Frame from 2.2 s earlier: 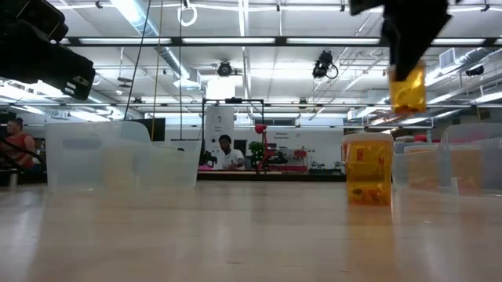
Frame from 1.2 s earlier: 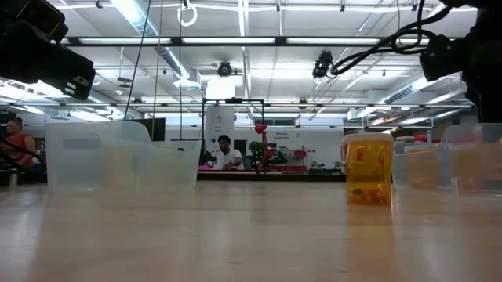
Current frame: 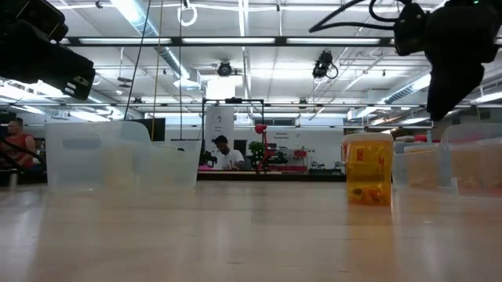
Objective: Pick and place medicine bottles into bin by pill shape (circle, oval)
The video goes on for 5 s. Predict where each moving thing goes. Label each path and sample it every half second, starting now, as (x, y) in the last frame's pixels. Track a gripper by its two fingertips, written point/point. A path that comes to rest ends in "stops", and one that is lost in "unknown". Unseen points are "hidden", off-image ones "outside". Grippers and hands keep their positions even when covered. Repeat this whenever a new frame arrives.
amber pill bottle with white cap: (369, 169) (369, 169) (369, 169) (369, 169) (369, 169) (374, 167) (388, 142) (402, 95) (433, 107) (451, 132) (458, 147)
robot's right gripper: (430, 113)/(435, 121) (396, 134)/(399, 142) (327, 106)/(328, 116) (323, 127)/(318, 133) (350, 152)/(341, 151) (358, 159)/(350, 158) (378, 138)/(370, 137) (400, 86)/(397, 89) (418, 90)/(414, 91) (452, 145)/(447, 144) (449, 150)/(447, 151)

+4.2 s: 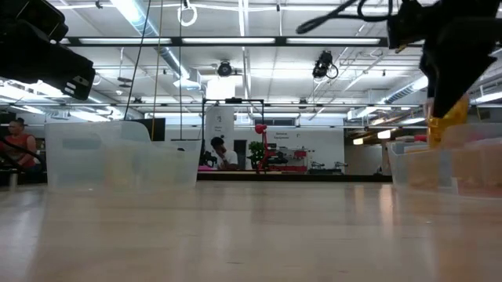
amber pill bottle with white cap: (447, 123) (454, 138) (461, 153) (465, 165) stops
robot's right gripper: (436, 116)/(431, 115) (454, 152)/(451, 151) (449, 150)/(447, 151) (449, 150)/(447, 151) (427, 119)/(429, 126) (397, 75)/(400, 88) (368, 43)/(367, 60) (370, 59)/(369, 72) (379, 66)/(377, 76) (383, 70)/(380, 77) (384, 90)/(382, 94)

